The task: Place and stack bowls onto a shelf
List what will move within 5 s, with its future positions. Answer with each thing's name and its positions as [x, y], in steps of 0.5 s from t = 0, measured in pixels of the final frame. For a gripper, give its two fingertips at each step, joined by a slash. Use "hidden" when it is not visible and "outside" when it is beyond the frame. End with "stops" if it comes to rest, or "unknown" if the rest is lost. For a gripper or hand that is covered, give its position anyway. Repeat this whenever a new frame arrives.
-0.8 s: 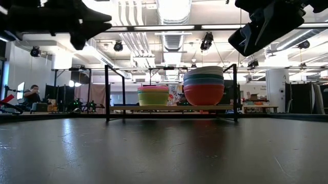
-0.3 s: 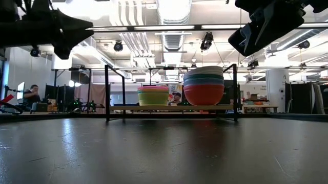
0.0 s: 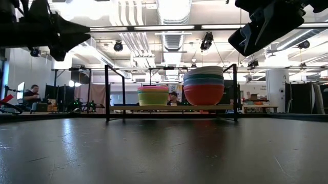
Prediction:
left gripper: [90, 29]/[91, 36] [88, 40]/[87, 47] [88, 51]/[87, 56] stops
right gripper: [244, 52]/[255, 45] [244, 52]/[255, 45] [244, 52]/[255, 45] [244, 52]/[255, 45] [244, 52]/[256, 45] [239, 28]/[242, 19] [247, 21]/[248, 14] [256, 20]/[257, 17] [255, 22]/[256, 20] [253, 28]/[254, 25] [253, 30]/[254, 26]

